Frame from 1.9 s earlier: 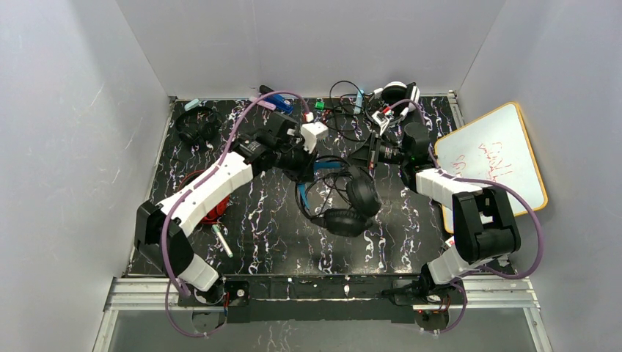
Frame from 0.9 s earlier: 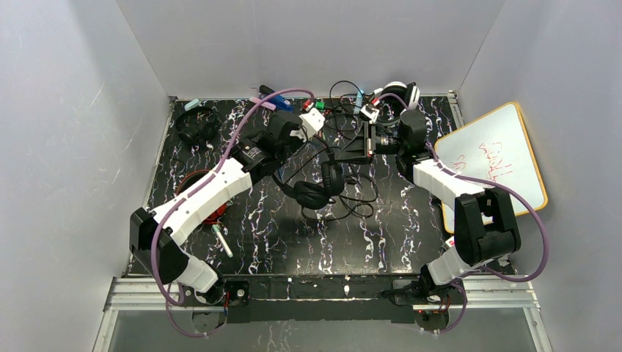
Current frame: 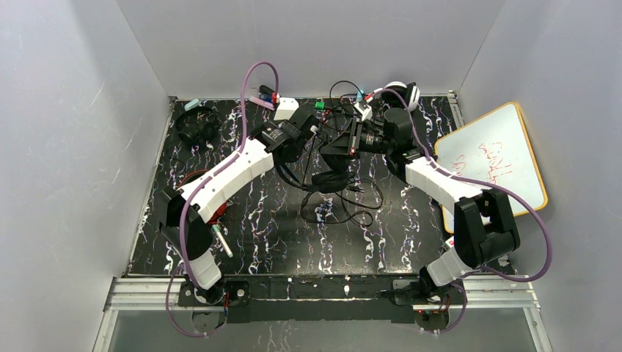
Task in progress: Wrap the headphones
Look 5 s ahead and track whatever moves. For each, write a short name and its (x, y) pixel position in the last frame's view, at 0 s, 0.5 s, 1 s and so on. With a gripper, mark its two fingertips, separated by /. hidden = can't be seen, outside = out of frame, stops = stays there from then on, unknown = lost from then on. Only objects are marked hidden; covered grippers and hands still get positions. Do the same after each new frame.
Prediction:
black and blue headphones: (319, 163) (321, 156) (316, 135) (314, 120) (310, 109) (309, 97) (312, 98) (317, 100) (319, 103) stops
black headphone cable: (342, 198) (342, 198) (343, 198) (343, 200) (341, 206) stops
robot's left gripper: (274, 149)/(275, 149) (275, 146)/(276, 146) (264, 122)/(265, 122) (264, 120)/(266, 120) (264, 120)/(266, 119) (267, 111)/(268, 111) (269, 112)/(270, 111) (275, 114)/(276, 114) stops
robot's right gripper: (321, 151)/(321, 152) (320, 144)/(320, 145) (318, 149)/(319, 150) (312, 156)/(313, 158) (309, 176)/(310, 176) (313, 190)/(314, 190) (314, 196)/(316, 196) (316, 186)/(323, 182) (318, 182)/(329, 174) (325, 177)/(333, 171) (327, 179)/(336, 172)

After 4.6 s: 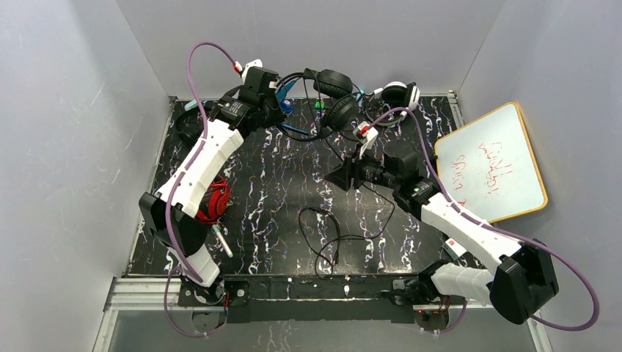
black and blue headphones: (320, 104) (321, 104) (321, 105) (322, 107) (326, 109) (332, 120) (333, 151) (330, 152) (323, 173) (314, 189) (302, 197)
robot's left gripper: (278, 116)/(280, 115) (279, 115)/(281, 114) (279, 116)/(280, 115) (282, 120)/(283, 119) (297, 125)/(298, 124) (305, 134)/(306, 134) (305, 148)/(306, 148) (299, 143)/(300, 144) (299, 160)/(300, 160) (283, 147)/(284, 148) (287, 147)/(288, 148)
robot's right gripper: (325, 176)/(333, 170) (329, 182)/(336, 176) (333, 181)/(333, 181) (328, 192)/(328, 192) (328, 191)/(328, 191) (335, 178)/(335, 178) (332, 187)/(332, 187) (336, 189)/(336, 189) (338, 168)/(338, 168) (331, 176)/(331, 176) (328, 175)/(329, 175)

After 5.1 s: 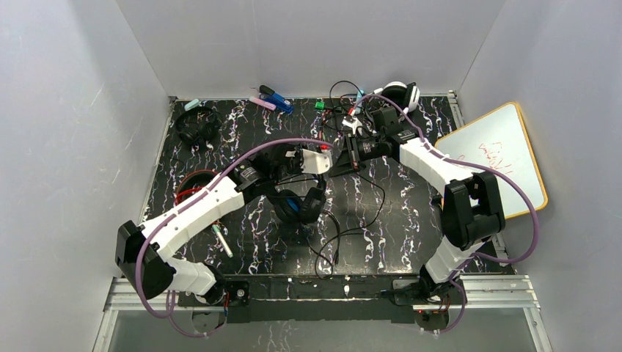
black and blue headphones: (298, 198) (294, 195) (310, 166) (323, 148) (326, 137) (319, 130) (316, 121) (311, 120) (309, 124) (313, 117) (310, 115)
black headphone cable: (340, 220) (337, 220) (332, 215) (326, 210) (324, 208) (320, 206) (316, 201) (314, 198) (313, 198) (311, 195) (316, 192)
robot's left gripper: (284, 149)/(285, 150) (280, 145)/(280, 146) (278, 125)/(279, 126) (290, 142)/(292, 142) (290, 147)/(291, 147) (283, 151)/(284, 150) (281, 143)/(283, 142) (269, 141)/(270, 140) (268, 141)/(269, 140) (271, 135)/(272, 135) (267, 133)/(269, 132)
robot's right gripper: (329, 174)/(330, 174) (330, 177)/(331, 177) (328, 168)/(329, 168) (323, 161)/(323, 161) (322, 174)/(323, 174) (324, 200)/(325, 199) (323, 212)/(324, 211) (317, 209)/(320, 208) (312, 207)/(317, 204) (313, 206)/(313, 206) (321, 205)/(321, 204)

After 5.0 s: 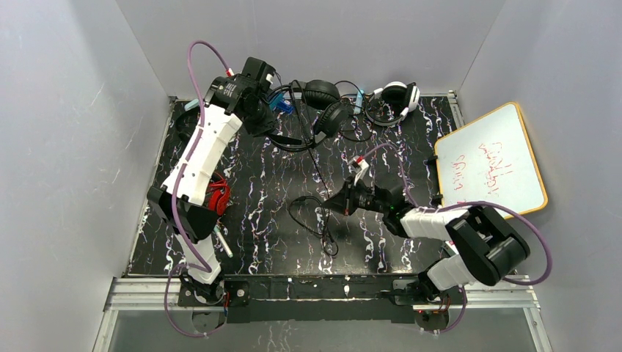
black and blue headphones: (310, 115) (337, 122) (326, 160) (315, 183) (316, 185) (315, 181) (298, 184) (296, 180) (311, 166) (315, 125) (318, 113)
black headphone cable: (317, 192) (330, 185) (330, 189) (329, 192) (328, 194) (327, 191) (322, 204) (324, 214) (326, 208) (319, 188) (314, 178)
robot's left gripper: (269, 133)/(270, 132) (298, 136)/(299, 136) (289, 153)/(290, 153) (285, 139)/(286, 140) (289, 135)/(290, 137) (291, 132)/(292, 133) (275, 133)/(275, 135) (274, 136)/(275, 137) (275, 138)/(276, 138) (269, 124)/(270, 123) (276, 118)/(277, 118)
robot's right gripper: (323, 203)/(323, 203) (344, 177)/(344, 177) (346, 164)/(346, 164) (341, 173)/(341, 173) (340, 171)/(340, 171) (338, 166)/(338, 166) (340, 169)/(340, 170) (337, 172)/(338, 173) (346, 175)/(352, 175) (350, 185)/(365, 181) (330, 207)/(340, 198)

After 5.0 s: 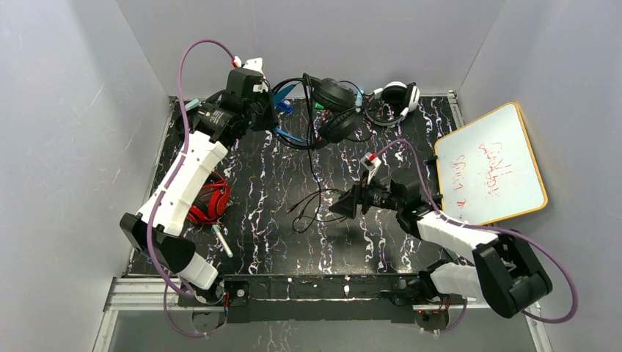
black and blue headphones: (319, 113) (322, 114) (321, 112) (322, 111) (329, 120) (328, 174) (314, 208) (302, 209) (298, 202) (299, 194) (306, 185)
black headphone cable: (314, 177) (315, 177) (317, 176) (319, 174) (324, 172) (332, 189) (335, 200) (334, 205) (333, 209) stops
robot's left gripper: (276, 118)/(277, 118) (279, 122)/(280, 122) (279, 122)/(280, 122) (276, 115)/(277, 114) (287, 116)/(288, 116) (294, 158)/(295, 159) (297, 158)/(297, 159) (295, 158)/(296, 159) (288, 152)/(288, 153) (285, 141)/(286, 142) (281, 139)/(282, 140)
robot's right gripper: (329, 207)/(339, 198) (316, 210)/(325, 203) (311, 202)/(315, 198) (313, 199)/(313, 199) (326, 186)/(326, 186) (348, 160)/(348, 160) (348, 178)/(348, 178) (340, 189)/(340, 189) (329, 201)/(330, 201) (323, 195)/(323, 195) (325, 177)/(325, 178)

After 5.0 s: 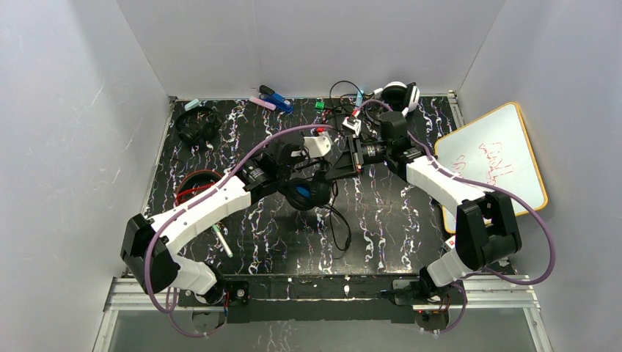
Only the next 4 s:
black and blue headphones: (306, 185) (310, 176) (321, 148) (319, 133) (313, 121) (310, 114) (307, 106) (304, 99) (301, 89)
black headphone cable: (330, 208) (331, 205) (342, 189) (337, 173) (330, 163) (329, 162) (332, 166) (335, 170) (335, 158)
robot's left gripper: (280, 139)/(281, 140) (275, 141)/(276, 142) (275, 135)/(277, 136) (273, 135)/(275, 135) (270, 134)/(271, 134) (273, 141)/(274, 140) (272, 131)/(273, 130) (274, 124)/(275, 124) (274, 117)/(276, 117)
robot's right gripper: (325, 177)/(325, 178) (326, 178)/(326, 179) (326, 174)/(327, 174) (327, 175)/(328, 176) (323, 186)/(323, 186) (320, 203)/(320, 203) (326, 221)/(326, 221) (322, 217)/(322, 217) (333, 199)/(335, 199)

